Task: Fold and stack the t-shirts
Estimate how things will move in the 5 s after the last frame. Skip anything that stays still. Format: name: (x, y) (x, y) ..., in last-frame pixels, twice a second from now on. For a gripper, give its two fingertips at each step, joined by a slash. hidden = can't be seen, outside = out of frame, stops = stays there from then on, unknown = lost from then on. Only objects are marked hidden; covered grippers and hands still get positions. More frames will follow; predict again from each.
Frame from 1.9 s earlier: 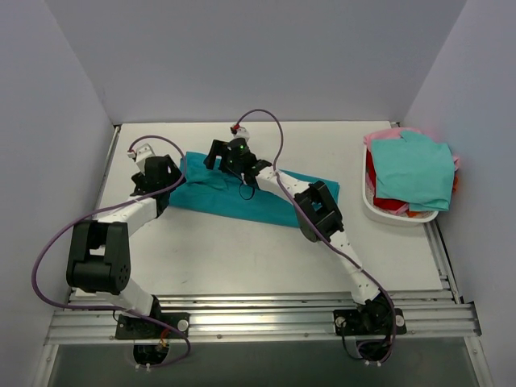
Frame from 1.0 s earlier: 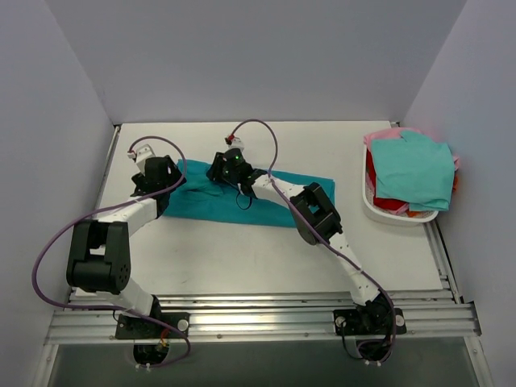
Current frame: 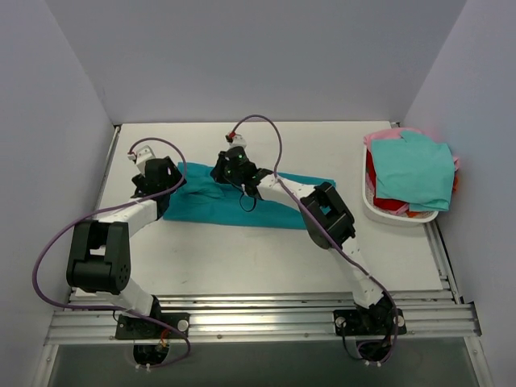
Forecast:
left gripper: (165, 193)/(186, 181) (169, 180)/(190, 168) (172, 173)/(193, 162) (176, 186)/(193, 174) (179, 186)/(190, 177) (180, 186)/(188, 178) (184, 194)/(192, 187) (197, 214)/(210, 206) (200, 222)/(215, 213) (186, 220)/(206, 205) (183, 219)/(203, 204)
right gripper: (212, 177)/(218, 180) (207, 189)/(221, 192) (216, 189)/(231, 192) (225, 185)/(241, 188) (228, 184)/(243, 188) (228, 185)/(243, 188) (227, 185)/(241, 188) (222, 185)/(236, 188) (212, 166)/(222, 171) (210, 173)/(217, 177) (216, 187)/(222, 190)

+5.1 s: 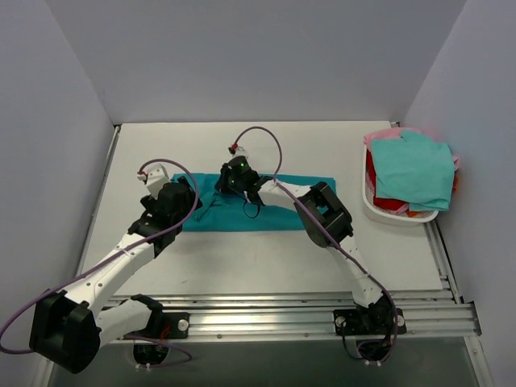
left gripper: (183, 219)/(202, 204) (184, 216)/(204, 202) (192, 199)/(213, 186) (203, 196)/(222, 182) (206, 199)/(221, 187) (208, 200)/(219, 192) (211, 208)/(218, 203) (221, 223)/(227, 219) (216, 226)/(223, 222) (215, 227)/(221, 222) (217, 213)/(223, 209)
right gripper: (217, 189)/(223, 192) (218, 199)/(229, 202) (229, 212)/(246, 214) (250, 206)/(268, 209) (253, 208)/(271, 210) (254, 207)/(272, 211) (257, 208)/(274, 211) (257, 209)/(274, 212) (269, 198)/(279, 202) (281, 190)/(287, 193) (289, 194)/(294, 197)

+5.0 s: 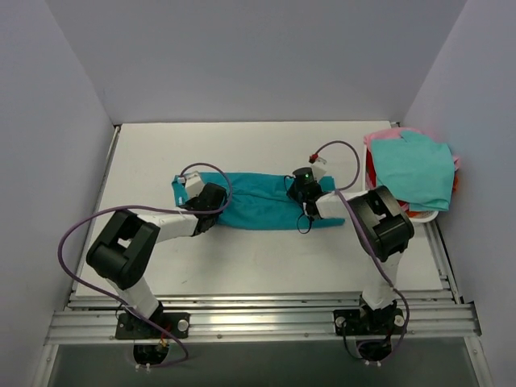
teal t-shirt: (258, 201) (242, 207) (220, 212) (214, 211) (225, 214) (233, 218) stops
left gripper: (218, 212)/(223, 208) (215, 186)/(220, 183) (220, 163)/(226, 161) (211, 152)/(228, 145) (192, 175)/(214, 164) (189, 223)/(210, 212) (208, 274)/(228, 266) (212, 301)/(230, 294) (215, 299)/(228, 287) (217, 298)/(227, 288) (222, 297)/(229, 290)
right gripper: (289, 194)/(295, 198) (258, 216)/(263, 220) (227, 232)/(231, 237) (225, 236)/(230, 242) (236, 243)/(247, 249) (254, 256)/(271, 261) (267, 273)/(283, 277) (262, 283)/(275, 287) (262, 281)/(270, 286) (261, 280)/(267, 284) (262, 279)/(266, 283)

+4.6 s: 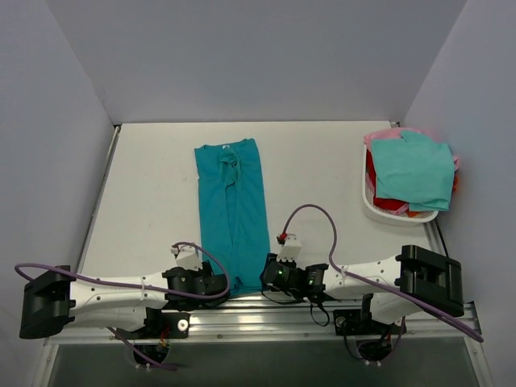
teal t-shirt: (233, 218) (232, 218) (231, 219) (231, 218) (230, 210) (227, 196) (228, 191) (228, 190) stops
left gripper: (218, 298)/(227, 289) (224, 296)/(230, 290) (223, 296)/(229, 292) (220, 296)/(225, 292) (214, 284)/(219, 280) (202, 253)/(207, 248) (198, 222)/(202, 218) (197, 204)/(201, 199) (194, 195)/(205, 187) (187, 171)/(206, 161) (182, 178)/(202, 167)
right gripper: (261, 279)/(266, 284) (262, 279)/(266, 283) (263, 279)/(267, 283) (265, 279)/(269, 283) (258, 270)/(262, 274) (247, 240)/(252, 244) (249, 210)/(254, 214) (249, 194)/(254, 196) (240, 186)/(251, 189) (236, 167)/(253, 172) (228, 195)/(245, 199)

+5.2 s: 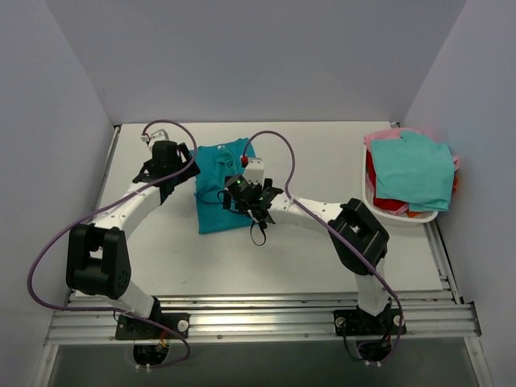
teal t-shirt: (228, 186) (228, 186) (228, 186) (228, 186) (230, 183) (234, 176) (240, 170) stops
left gripper: (180, 182)/(200, 171) (181, 183)/(201, 172) (181, 184)/(201, 172) (181, 184)/(202, 173) (181, 184)/(201, 172) (180, 183)/(200, 171) (179, 182)/(199, 170) (205, 172)/(226, 163) (231, 182)/(252, 181) (241, 185)/(255, 186) (244, 185)/(255, 186)
right gripper: (225, 208)/(242, 212) (228, 209)/(240, 212) (236, 200)/(243, 202) (239, 195)/(245, 198) (242, 186)/(248, 188) (247, 169)/(253, 172) (249, 155)/(261, 161) (256, 160)/(272, 168) (273, 171)/(289, 179) stops

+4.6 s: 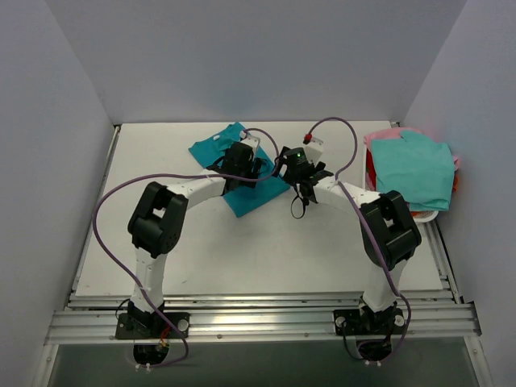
teal t-shirt: (239, 168) (239, 168) (239, 168) (239, 168) (239, 168) (238, 167) (235, 164) (231, 161) stops
left gripper: (242, 185)/(255, 186) (245, 185)/(255, 186) (248, 185)/(255, 186) (249, 181)/(254, 181) (248, 173)/(253, 174) (230, 164)/(243, 165) (207, 160)/(227, 156) (188, 160)/(210, 147) (215, 202)/(234, 189) (230, 215)/(248, 202) (231, 211)/(243, 202)
right gripper: (273, 175)/(289, 182) (275, 175)/(290, 183) (276, 176)/(291, 183) (277, 176)/(291, 184) (277, 177)/(291, 185) (276, 180)/(291, 187) (275, 179)/(290, 187) (273, 176)/(288, 183) (268, 175)/(279, 182) (266, 184)/(274, 189) (266, 186)/(272, 190)

